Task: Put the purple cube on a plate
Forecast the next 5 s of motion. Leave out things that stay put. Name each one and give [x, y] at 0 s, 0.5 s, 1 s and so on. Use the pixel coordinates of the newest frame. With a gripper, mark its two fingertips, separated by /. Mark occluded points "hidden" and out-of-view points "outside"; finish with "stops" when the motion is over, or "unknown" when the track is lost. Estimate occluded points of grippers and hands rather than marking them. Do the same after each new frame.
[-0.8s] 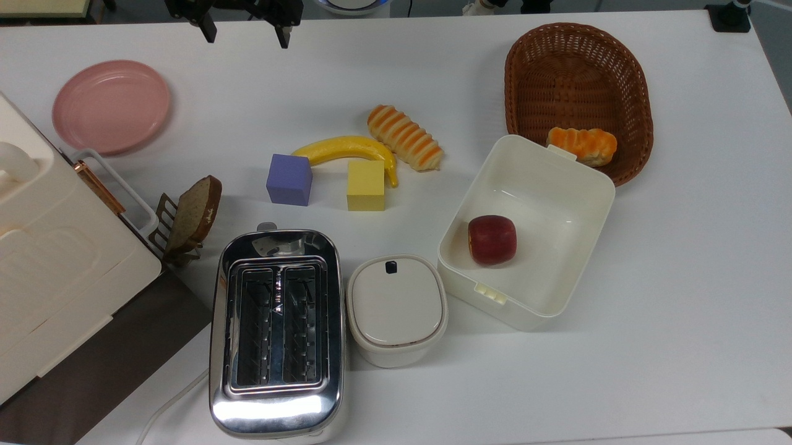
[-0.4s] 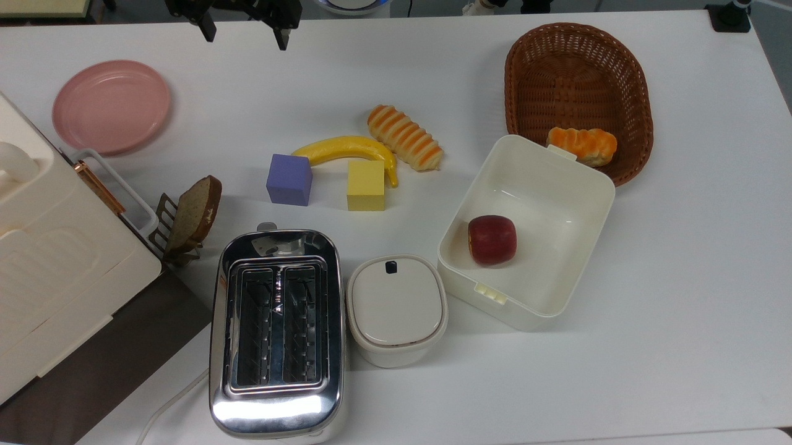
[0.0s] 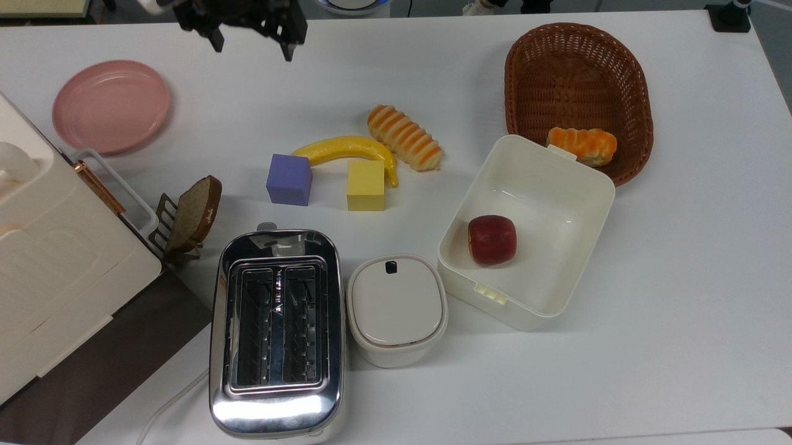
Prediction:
purple cube: [290, 179] [290, 179] [290, 179] [281, 179] [221, 148] [151, 113] [99, 88] stops
gripper: [223, 47]/[286, 54] [219, 105]/[277, 114] [256, 156]/[310, 165] [265, 174]/[306, 183] [208, 147]/[241, 154] [108, 96]/[142, 99] [79, 86]/[117, 91] [70, 86]/[122, 93] [105, 76]/[161, 85] [225, 55]/[288, 67] [263, 58]/[326, 71]

